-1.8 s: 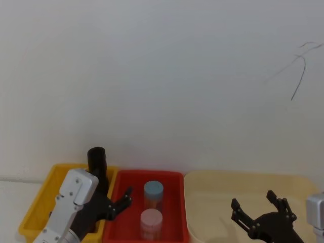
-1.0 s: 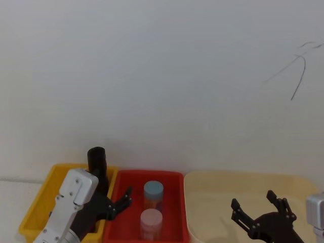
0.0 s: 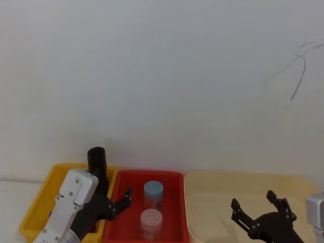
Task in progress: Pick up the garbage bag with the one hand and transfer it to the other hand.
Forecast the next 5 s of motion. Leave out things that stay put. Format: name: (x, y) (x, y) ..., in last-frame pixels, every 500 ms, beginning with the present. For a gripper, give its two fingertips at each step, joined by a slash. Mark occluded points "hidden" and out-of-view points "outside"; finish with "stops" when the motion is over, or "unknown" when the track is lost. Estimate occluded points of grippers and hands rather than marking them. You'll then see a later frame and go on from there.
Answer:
robot's left gripper: (99, 171)/(130, 189) (99, 171)/(130, 189) (99, 171)/(130, 189) (98, 174)/(129, 193) (93, 178)/(124, 198) (78, 179)/(109, 197) (71, 181)/(100, 198) (69, 180)/(98, 196) (63, 181)/(92, 196) (67, 180)/(95, 194) (67, 177)/(96, 191)

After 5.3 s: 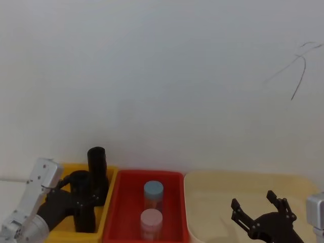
black garbage bag roll: (83, 201) (84, 201) (86, 201) (94, 191) (109, 176) (129, 169) (147, 178) (160, 193) (170, 206) (172, 209) (173, 210)
robot's left gripper: (71, 178)/(99, 191) (80, 180)/(99, 190) (84, 182)/(97, 188) (92, 169)/(104, 177) (109, 142)/(120, 152) (131, 134)/(141, 146) (151, 149)/(160, 162) (167, 166)/(175, 181) (177, 177)/(184, 193) (182, 182)/(189, 198) (182, 182)/(189, 199)
robot's right gripper: (233, 201)/(267, 192) (233, 201)/(267, 192) (232, 201)/(266, 192) (223, 208)/(255, 193) (209, 220)/(237, 196) (193, 242)/(216, 208) outside/(200, 223) outside/(193, 228) outside/(186, 229) outside/(176, 221) outside/(171, 212)

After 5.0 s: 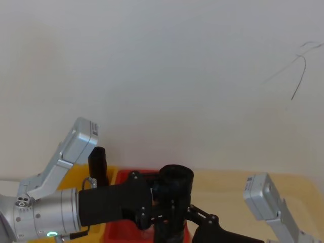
black garbage bag roll: (173, 210) (174, 210) (174, 209) (173, 208) (174, 207) (185, 198) (201, 188) (217, 178) (230, 171) (236, 172) (236, 200)
robot's left gripper: (182, 182)/(189, 199) (185, 182)/(191, 199) (184, 181)/(191, 197) (185, 180)/(191, 196) (182, 175)/(194, 202) (171, 167)/(187, 199) (152, 162)/(171, 187) (140, 162)/(161, 185) (124, 166)/(148, 184) (113, 176)/(138, 192) (111, 180)/(137, 194)
robot's right gripper: outside/(171, 212) (146, 242)/(166, 206) (141, 235)/(159, 202) (142, 226)/(153, 206) (146, 221)/(157, 203) (162, 207)/(173, 191) (179, 194)/(192, 180) (196, 182)/(210, 171) (213, 172)/(228, 163) (221, 174)/(236, 165) (218, 179)/(239, 165)

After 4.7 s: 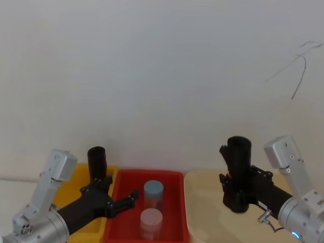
black garbage bag roll: (237, 174) (235, 218) (234, 218) stops
robot's right gripper: (221, 176)/(236, 167) (215, 182)/(241, 165) (215, 183)/(242, 165) (203, 177)/(230, 157) (184, 181)/(209, 157) (178, 194)/(201, 170) (171, 207)/(192, 182) (164, 215)/(183, 189) (156, 219)/(174, 192) (145, 220)/(164, 195) (137, 224)/(156, 200)

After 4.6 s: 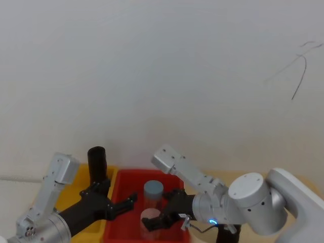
pink-lidded toothpick jar: (151, 225) (151, 225) (151, 225) (151, 225) (152, 224) (152, 223) (166, 207) (188, 182) (211, 156) (237, 143) (263, 145)
robot's right gripper: (143, 221)/(162, 196) (137, 224)/(156, 200) (137, 224)/(156, 200) (139, 227)/(159, 204) (140, 228)/(158, 207) (143, 225)/(156, 210) (145, 222)/(158, 207) (165, 196)/(180, 181) (198, 158)/(215, 144) (225, 137)/(244, 124) (254, 141)/(273, 130)

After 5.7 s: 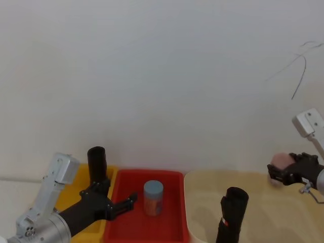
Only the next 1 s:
pink-lidded toothpick jar: (281, 170) (259, 199) (237, 227)
robot's right gripper: (269, 166)/(288, 156) (266, 175)/(293, 160) (263, 159)/(292, 144)

